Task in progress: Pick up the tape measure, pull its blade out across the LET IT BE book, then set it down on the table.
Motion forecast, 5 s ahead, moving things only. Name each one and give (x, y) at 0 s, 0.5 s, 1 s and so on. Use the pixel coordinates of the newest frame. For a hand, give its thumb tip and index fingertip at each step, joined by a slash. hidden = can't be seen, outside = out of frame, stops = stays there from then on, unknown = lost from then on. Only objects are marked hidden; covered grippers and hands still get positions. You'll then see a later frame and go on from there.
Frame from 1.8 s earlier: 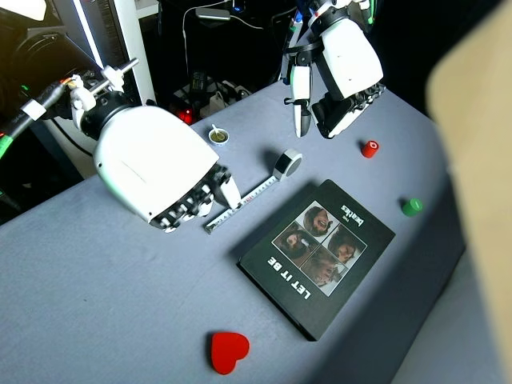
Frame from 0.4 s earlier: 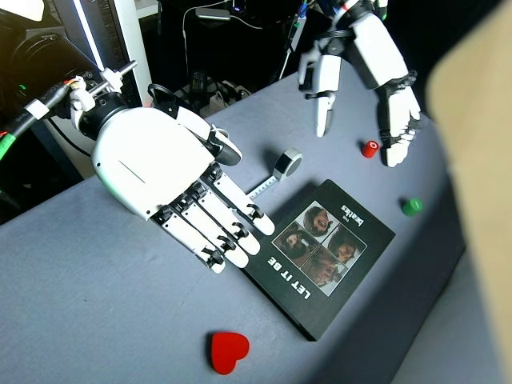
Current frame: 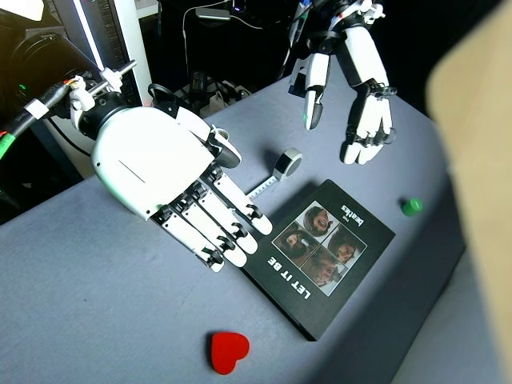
gray tape measure: (286, 165) (286, 165) (286, 165) (286, 165) (286, 165) (286, 165) (286, 165) (286, 165) (284, 165) (291, 163) (309, 159)
left robot hand: (238, 163)/(268, 231) (235, 165)/(262, 234) (235, 163)/(262, 233) (236, 162)/(262, 232) (237, 162)/(262, 231) (237, 162)/(262, 231) (236, 162)/(261, 231) (236, 162)/(261, 230) (235, 162)/(261, 230) (243, 160)/(272, 227) (263, 156)/(300, 219)
right robot hand: (309, 128)/(346, 162) (287, 132)/(310, 164) (290, 141)/(309, 170) (289, 143)/(307, 171) (284, 141)/(301, 169) (281, 139)/(296, 167) (280, 144)/(295, 172) (279, 150)/(293, 178) (278, 155)/(293, 182) (286, 154)/(300, 180) (302, 152)/(316, 177)

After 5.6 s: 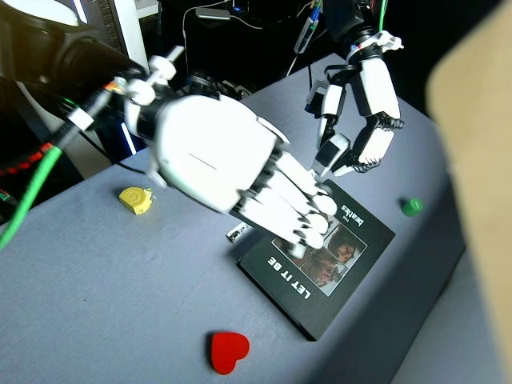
gray tape measure: (331, 154) (340, 156) (348, 157) stops
left robot hand: (286, 152)/(334, 210) (291, 185)/(338, 223) (288, 202)/(328, 226) (281, 218)/(312, 237) (286, 217)/(316, 237) (289, 214)/(317, 231) (291, 211)/(319, 229) (292, 210)/(320, 229) (292, 210)/(318, 229) (298, 210)/(314, 222) (300, 210)/(313, 221)
right robot hand: (321, 149)/(335, 173) (329, 151)/(345, 175) (335, 152)/(352, 176) stops

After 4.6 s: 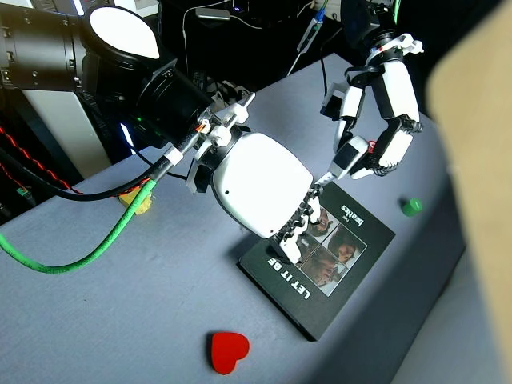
left robot hand: (300, 210)/(313, 220) (300, 210)/(313, 222) (294, 223)/(307, 235) (288, 235)/(302, 248) (283, 248)/(298, 262) (275, 273)/(289, 287) (265, 302)/(279, 318) (253, 336)/(268, 354) (244, 342)/(260, 361) (239, 322)/(263, 354) (236, 287)/(277, 356)

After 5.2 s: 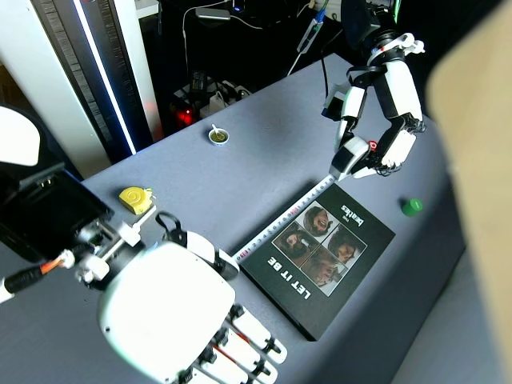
gray tape measure: (349, 158) (352, 158) (361, 162) (371, 167) (381, 170) (383, 172) (383, 173) (384, 172) (383, 172) stops
left robot hand: (234, 274)/(283, 357) (251, 228)/(298, 325) (271, 177)/(325, 267) (276, 160)/(331, 243) (269, 167)/(320, 248) (266, 169)/(315, 250) stops
right robot hand: (338, 152)/(354, 175) (340, 152)/(357, 175) (349, 156)/(368, 179) (358, 160)/(378, 183) (366, 163)/(388, 184) (368, 166)/(390, 186) (368, 168)/(390, 187) (369, 168)/(390, 187) (368, 168)/(388, 186) stops

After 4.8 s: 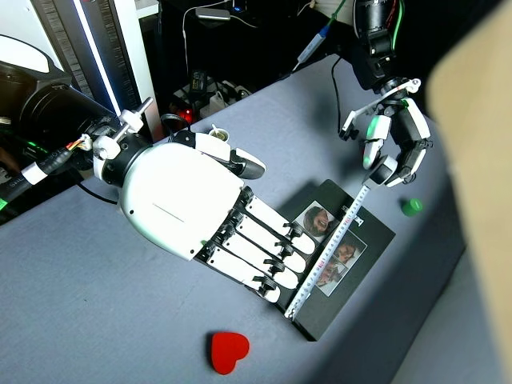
gray tape measure: (381, 172) (376, 171) (376, 171) (376, 152) (361, 133) (342, 133) (324, 136) (310, 142) (312, 146) (315, 148) (308, 150)
left robot hand: (263, 170)/(312, 250) (264, 170)/(312, 250) (263, 170)/(312, 250) (262, 171)/(309, 250) (256, 174)/(303, 248) (237, 169)/(284, 235) (222, 159)/(269, 221) (211, 153)/(258, 213) stops
right robot hand: (366, 168)/(386, 186) (362, 167)/(382, 185) (362, 167)/(382, 186) (362, 149)/(382, 167) (348, 129)/(366, 150) (330, 128)/(349, 148) (313, 131)/(329, 151) (299, 137)/(314, 156) (302, 141)/(317, 159) (303, 144)/(319, 161) (320, 141)/(346, 165)

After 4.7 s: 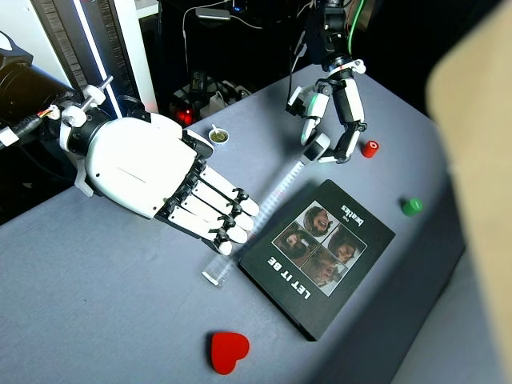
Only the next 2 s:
gray tape measure: (315, 149) (302, 151) (290, 153) stops
left robot hand: (210, 153)/(257, 212) (210, 153)/(256, 212) (210, 153)/(256, 212) (200, 184)/(213, 200) (203, 181)/(214, 195)
right robot hand: (303, 144)/(320, 161) (331, 139)/(363, 168) (359, 134)/(406, 175) (365, 166)/(383, 157) (326, 174)/(339, 164)

